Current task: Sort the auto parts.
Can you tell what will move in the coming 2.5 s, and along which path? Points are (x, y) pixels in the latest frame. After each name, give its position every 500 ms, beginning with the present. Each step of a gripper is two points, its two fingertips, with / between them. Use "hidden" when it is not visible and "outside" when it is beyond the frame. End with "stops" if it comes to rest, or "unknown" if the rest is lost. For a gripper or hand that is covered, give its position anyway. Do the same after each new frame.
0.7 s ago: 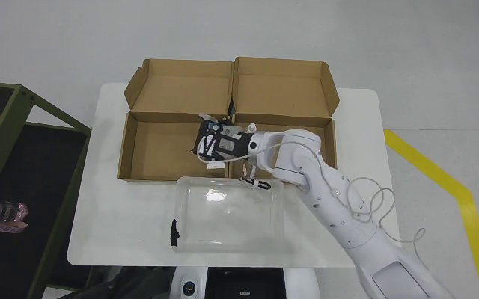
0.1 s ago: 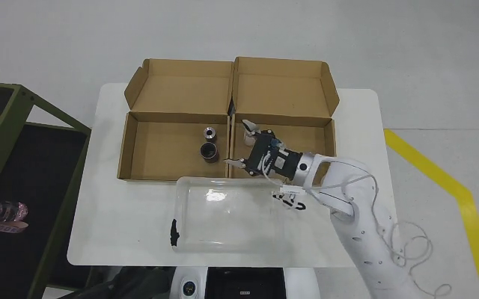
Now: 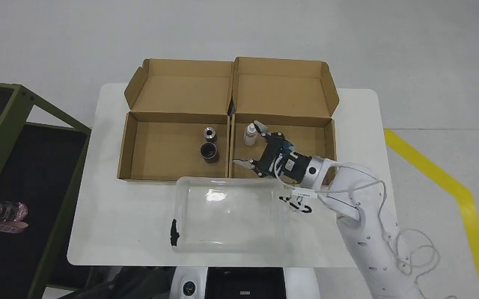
robot's right gripper: (233, 163)/(254, 123) (273, 162)/(304, 128) (311, 164)/(356, 135) (334, 163)/(384, 140) stops

